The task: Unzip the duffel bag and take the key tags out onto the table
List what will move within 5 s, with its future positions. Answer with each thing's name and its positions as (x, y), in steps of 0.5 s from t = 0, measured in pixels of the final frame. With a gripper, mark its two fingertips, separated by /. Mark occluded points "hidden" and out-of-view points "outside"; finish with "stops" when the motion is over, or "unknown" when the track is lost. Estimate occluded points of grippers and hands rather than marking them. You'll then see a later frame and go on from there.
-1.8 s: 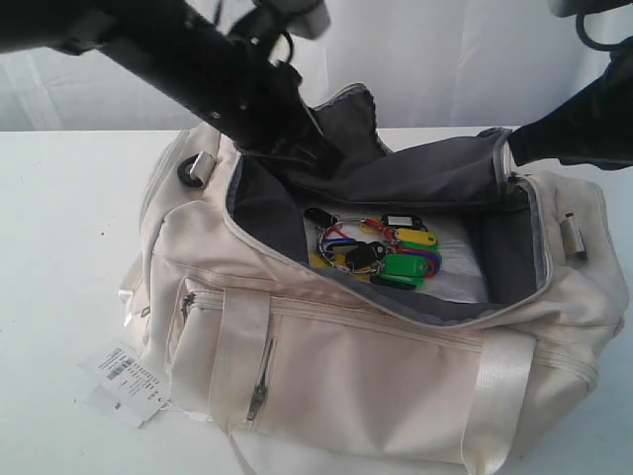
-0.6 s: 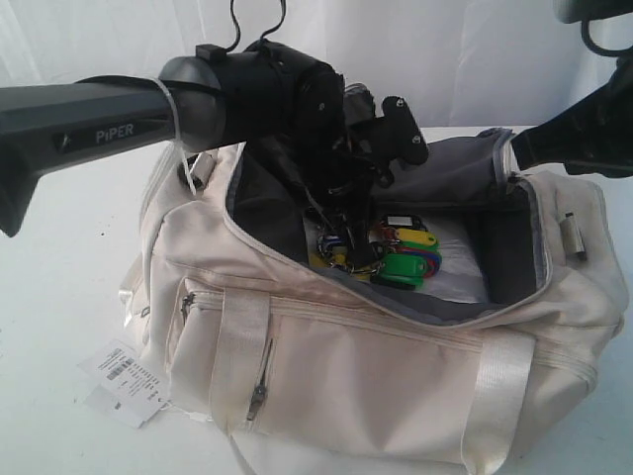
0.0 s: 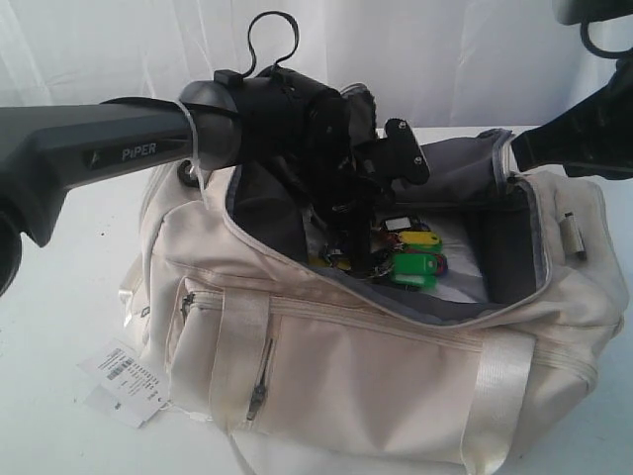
ring of colourful key tags: (380, 253) (366, 240) (353, 228) (332, 191) (256, 167) (157, 253) (99, 355) (99, 372) (118, 378) (123, 390) (122, 405)
robot's left gripper: (360, 230)/(367, 244) (335, 247)/(338, 255) (344, 195)/(349, 203) (332, 152)/(337, 161) (255, 84)/(261, 95) (140, 189)/(146, 201) (75, 314)/(80, 327) (105, 324)/(112, 334) (122, 366)/(129, 375) (116, 352)/(138, 385) (101, 303)/(131, 344)
robot's right gripper: (571, 164)/(571, 164) (567, 166)/(567, 166) (564, 167)/(564, 167) (565, 167)/(565, 167) (573, 184)/(573, 184) (568, 180)/(568, 180) (554, 176)/(554, 176) (546, 173)/(546, 173) (540, 174)/(540, 174) stops

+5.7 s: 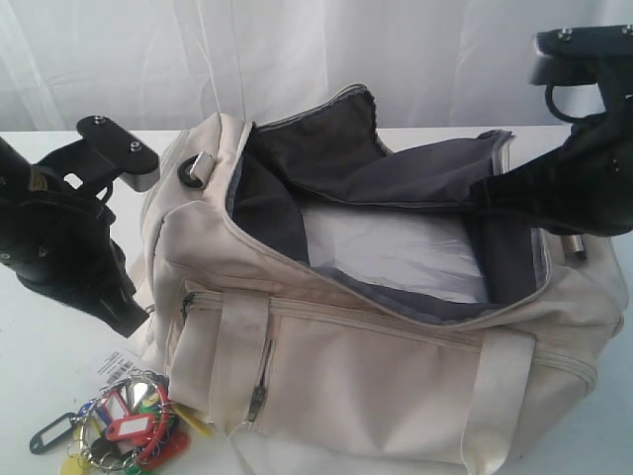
robot's left gripper: (126, 294)/(129, 297) (135, 296)/(139, 298) (138, 298)/(142, 300) (140, 298)/(143, 300) (114, 272)/(117, 274) outside outside stops
robot's right gripper: (517, 216)/(517, 216) (505, 220)/(505, 220) (594, 131)/(594, 131) outside outside outside outside (611, 432)/(612, 432) (613, 425)/(613, 425) stops

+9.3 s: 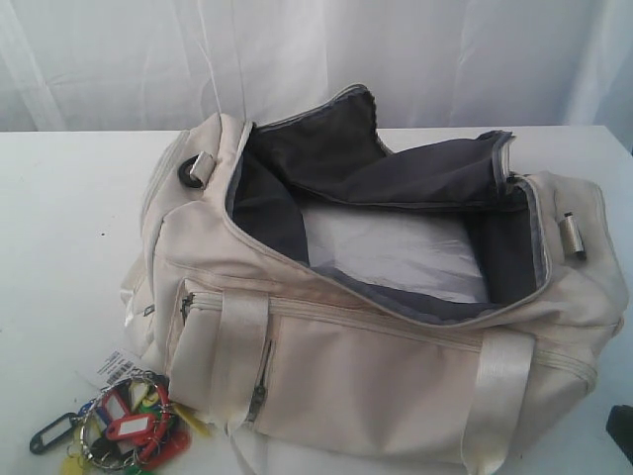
robot's right gripper: (613, 425)/(613, 425) (613, 425)/(613, 425) (613, 425)/(613, 425) (613, 425)/(613, 425) (613, 425)/(613, 425) (626, 420)/(626, 420) outside outside outside outside outside

